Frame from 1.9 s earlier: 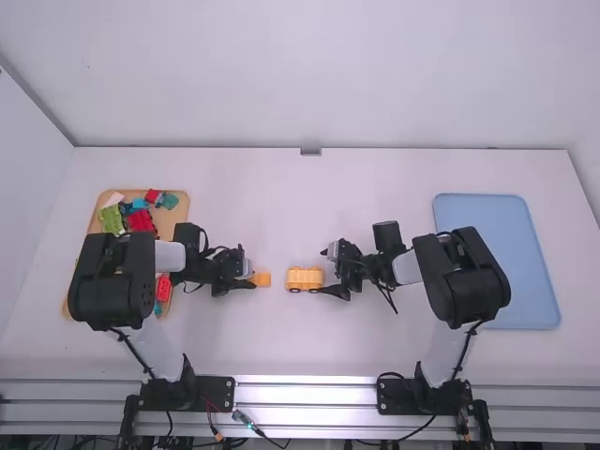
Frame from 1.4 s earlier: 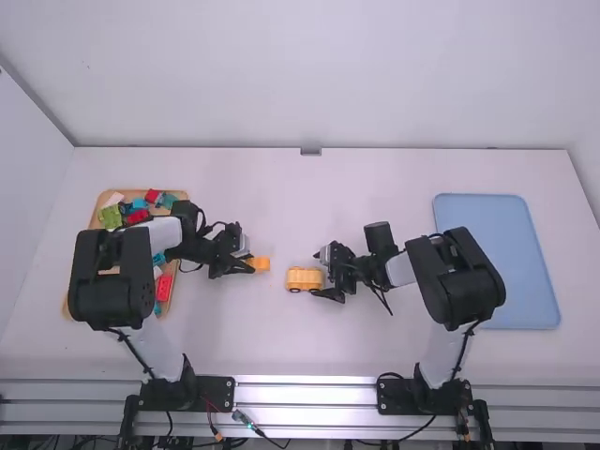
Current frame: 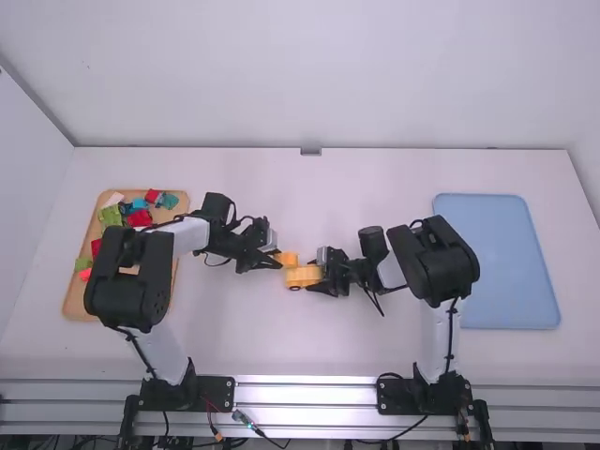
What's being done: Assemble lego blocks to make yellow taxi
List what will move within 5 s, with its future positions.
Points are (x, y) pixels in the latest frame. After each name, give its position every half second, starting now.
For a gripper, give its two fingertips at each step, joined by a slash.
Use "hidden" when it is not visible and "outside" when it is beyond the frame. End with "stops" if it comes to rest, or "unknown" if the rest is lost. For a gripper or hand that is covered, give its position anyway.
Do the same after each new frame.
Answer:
yellow curved lego block: (286, 260) (299, 266) (303, 268) (301, 268) (300, 267) (300, 271) (302, 272) (303, 271) stops
robot's left gripper: (281, 256)/(281, 262) (299, 263)/(299, 270) (298, 262)/(298, 268) (296, 264)/(297, 271) (294, 267)/(294, 273) (295, 268)/(296, 275) (296, 267)/(297, 274) (298, 267)/(298, 274) (297, 268)/(298, 274) (302, 266)/(302, 273) (302, 265)/(302, 272)

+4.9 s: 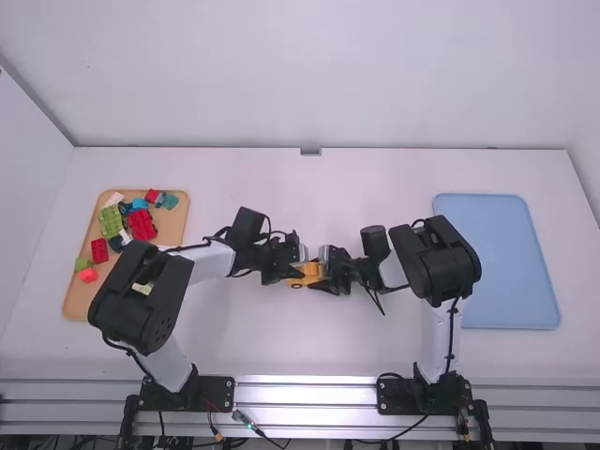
yellow wheeled car base: (307, 276) (307, 276) (307, 275) (307, 275) (305, 277) (304, 278) (304, 278) (304, 277) (307, 271) (362, 241) (453, 229)
yellow curved lego block: (307, 270) (307, 270) (307, 269) (307, 269) (305, 271) (304, 273) (304, 272) (303, 271) (305, 265) (362, 236) (456, 225)
robot's left gripper: (302, 265)/(302, 272) (301, 266)/(302, 273) (304, 266)/(304, 273) (303, 266)/(304, 273) (304, 265)/(305, 276) (305, 269)/(306, 285) (296, 251)/(301, 286) (259, 235)/(264, 273) (257, 238)/(262, 276) (254, 222)/(264, 260) (246, 211)/(263, 244)
robot's right gripper: (309, 283)/(310, 264) (308, 284)/(310, 264) (309, 283)/(311, 263) (310, 283)/(311, 263) (309, 283)/(311, 263) (306, 285)/(308, 265) (306, 285)/(308, 265) (306, 290)/(309, 260) (296, 282)/(297, 265) (343, 247)/(352, 231) (442, 232)/(462, 226)

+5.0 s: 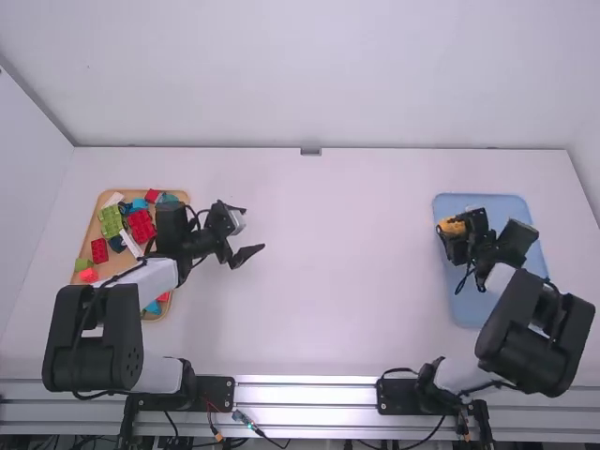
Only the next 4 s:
yellow wheeled car base: (453, 229) (473, 245) (474, 258) (474, 258) hidden (474, 259) stops
yellow curved lego block: (456, 225) (477, 242) (479, 256) (480, 257) hidden (480, 257) stops
robot's left gripper: (246, 211)/(263, 244) (243, 208)/(262, 239) (231, 206)/(257, 229) (224, 206)/(257, 218) (213, 191)/(249, 200) (184, 201)/(214, 203) (191, 240)/(206, 241) (201, 272)/(203, 272) (198, 264)/(198, 264)
robot's right gripper: (442, 232)/(462, 226) (466, 246)/(488, 246) (461, 251)/(499, 255) (452, 231)/(492, 234) (417, 217)/(455, 211) (408, 214)/(438, 212) (415, 245)/(431, 245) (417, 278)/(419, 278) (423, 268)/(423, 268)

